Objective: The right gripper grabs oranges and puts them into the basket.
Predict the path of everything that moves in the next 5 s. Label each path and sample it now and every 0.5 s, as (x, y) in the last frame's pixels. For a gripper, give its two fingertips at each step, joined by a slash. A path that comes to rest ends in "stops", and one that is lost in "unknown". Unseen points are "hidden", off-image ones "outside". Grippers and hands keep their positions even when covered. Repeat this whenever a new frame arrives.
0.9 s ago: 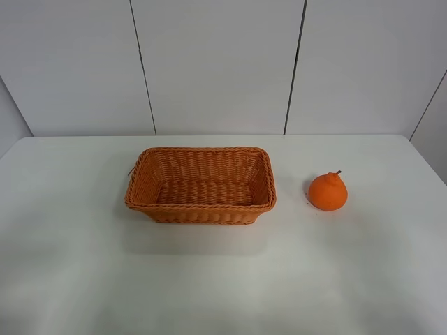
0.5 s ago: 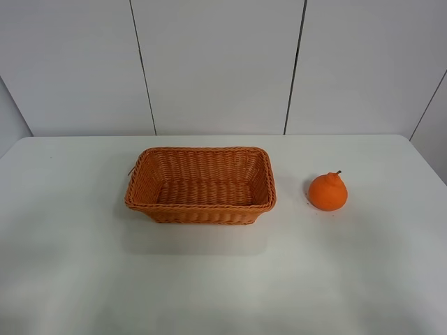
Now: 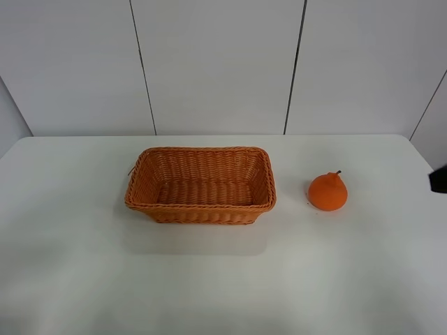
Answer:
orange fruit with stem: (328, 192) (328, 192) (328, 192) (328, 192) (328, 193) (337, 168) (322, 125) (256, 131) (211, 170) (205, 182) (203, 184)
black robot gripper: (433, 191)/(446, 191) (356, 163)/(399, 160) (322, 171)/(366, 166) (310, 192)/(350, 187) (318, 200)/(343, 188) (330, 171)/(349, 159) (314, 129)/(338, 114) (250, 134)/(271, 119) (204, 173)/(220, 159) (190, 169)/(221, 150) (206, 138)/(245, 121)

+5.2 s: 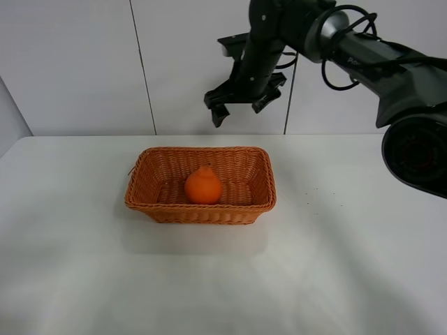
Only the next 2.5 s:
black robot gripper: (217, 127)/(256, 112) (297, 110)/(337, 104) (326, 113)/(369, 109) (357, 162)/(409, 158) outside outside

